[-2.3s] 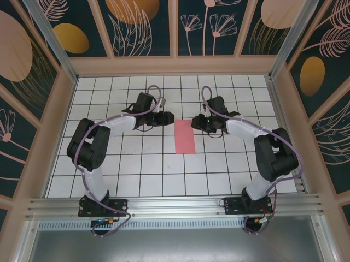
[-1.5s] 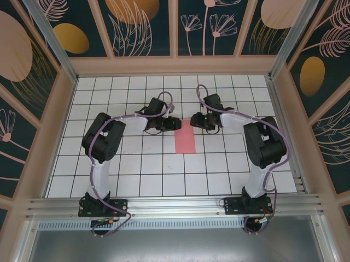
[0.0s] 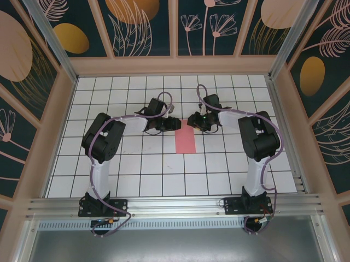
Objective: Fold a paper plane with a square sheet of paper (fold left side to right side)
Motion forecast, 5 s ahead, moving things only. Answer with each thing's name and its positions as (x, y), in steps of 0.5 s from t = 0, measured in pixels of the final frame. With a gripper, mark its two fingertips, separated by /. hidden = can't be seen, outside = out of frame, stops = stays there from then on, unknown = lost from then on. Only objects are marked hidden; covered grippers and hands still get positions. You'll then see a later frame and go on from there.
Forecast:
robot's left gripper: (174, 127)/(181, 126) (174, 127)/(181, 126) (174, 127)/(180, 126) (169, 125)/(177, 125) (178, 144)/(188, 149) (183, 144)/(195, 151) (183, 145)/(192, 150) (187, 146)/(188, 148) (190, 147)/(190, 148) (190, 144)/(191, 144) (189, 143)/(189, 144)
robot's right gripper: (188, 124)/(194, 127) (189, 124)/(194, 127) (188, 124)/(193, 127) (187, 125)/(191, 127) (186, 122)/(190, 125) (186, 123)/(190, 125) (186, 123)/(189, 125) (186, 123)/(190, 125) (190, 116)/(198, 121) (202, 139)/(204, 141) (195, 146)/(197, 147)

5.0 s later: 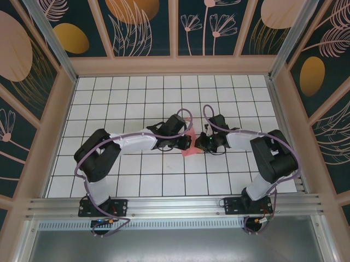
robot's left gripper: (189, 143)/(189, 144) (184, 142)/(185, 143) (182, 144)/(183, 144) (181, 143)/(182, 143) (181, 143)/(183, 143) (182, 143)/(183, 143) (182, 142)/(183, 143) (182, 142)/(183, 142) (182, 142)/(182, 142) (182, 141)/(182, 142) (176, 138)/(182, 140)
robot's right gripper: (195, 146)/(197, 147) (196, 147)/(197, 147) (196, 147)/(197, 147) (196, 147)/(197, 147) (195, 147)/(197, 147) (195, 146)/(197, 147) (193, 137)/(194, 138) (188, 137)/(189, 138) stops

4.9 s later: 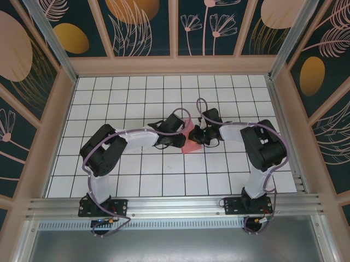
robot's left gripper: (177, 140)/(182, 141) (180, 141)/(186, 143) (186, 149)/(192, 150) (185, 152)/(190, 153) stops
robot's right gripper: (189, 139)/(190, 139) (189, 139)/(190, 139) (189, 139)/(190, 139) (189, 139)/(190, 139) (190, 137)/(191, 138) (190, 144)/(190, 144) (187, 143)/(187, 144) (188, 141)/(188, 142) (192, 136)/(192, 136) (203, 128)/(203, 128) (190, 136)/(190, 136)

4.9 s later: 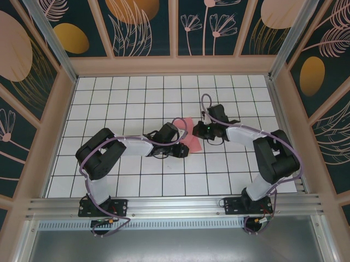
pink folded paper: (188, 135) (187, 136) (186, 136) (187, 136) (187, 136) (187, 136) (187, 136) (187, 136) (190, 134) (193, 130) (193, 130)
robot's left gripper: (184, 152)/(188, 153) (184, 153)/(187, 154) (181, 157)/(184, 158) (185, 147)/(188, 148) (184, 152)/(187, 153) (184, 152)/(187, 153) (184, 152)/(187, 152) (184, 152)/(187, 152) (183, 152)/(187, 152) (179, 152)/(184, 154) (184, 133)/(193, 135)
robot's right gripper: (193, 133)/(194, 133) (188, 138)/(189, 138) (188, 138)/(189, 138) (188, 138)/(189, 138) (189, 137)/(189, 137) (185, 141)/(186, 141) (184, 144)/(185, 144) (191, 137)/(192, 137) (196, 131)/(196, 131) (199, 125)/(203, 126) (207, 125)/(213, 128)

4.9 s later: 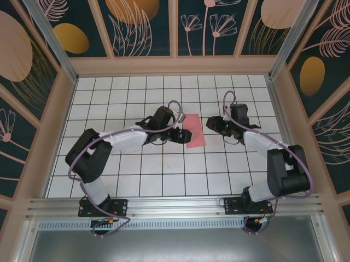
pink folded paper: (193, 130) (193, 130) (193, 130) (193, 130) (193, 130) (193, 130) (193, 130) (192, 129) (190, 123) (185, 109) (180, 95)
robot's left gripper: (182, 136)/(190, 138) (188, 133)/(190, 133) (184, 133)/(186, 133) (184, 132)/(185, 132) (184, 131)/(189, 131) (189, 131)/(190, 131) (186, 129)/(187, 129) (184, 129)/(185, 130) (171, 128)/(181, 128) (159, 115)/(170, 114) (170, 112)/(173, 111)
robot's right gripper: (207, 123)/(213, 126) (205, 129)/(211, 132) (197, 132)/(202, 135) (193, 128)/(198, 132) (200, 126)/(206, 129) (201, 127)/(207, 131) (198, 130)/(204, 134) (193, 128)/(197, 131) (193, 128)/(193, 128) (193, 107)/(193, 107) (185, 97)/(185, 98)

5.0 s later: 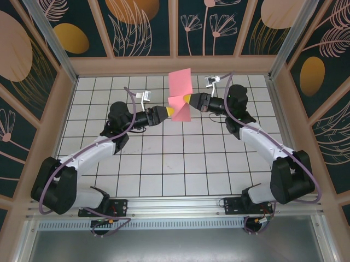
pink folded paper: (180, 95) (179, 95) (176, 96) (172, 104) (170, 118) (169, 130) stops
robot's left gripper: (170, 112)/(173, 111) (172, 111)/(172, 111) (172, 114)/(172, 114) (164, 121)/(165, 121) (157, 136)/(158, 137) (168, 137)/(175, 140) (163, 122)/(175, 125) (140, 124)/(153, 122) (137, 125)/(151, 123) (135, 127)/(149, 125) (140, 130)/(152, 128)
robot's right gripper: (185, 98)/(185, 98) (182, 97)/(182, 97) (184, 98)/(186, 99) (216, 108)/(224, 111) (225, 119)/(234, 123) (223, 122)/(232, 125) (202, 124)/(212, 129) (180, 117)/(196, 121) (171, 117)/(187, 121) (161, 114)/(177, 115) (165, 112)/(177, 114)

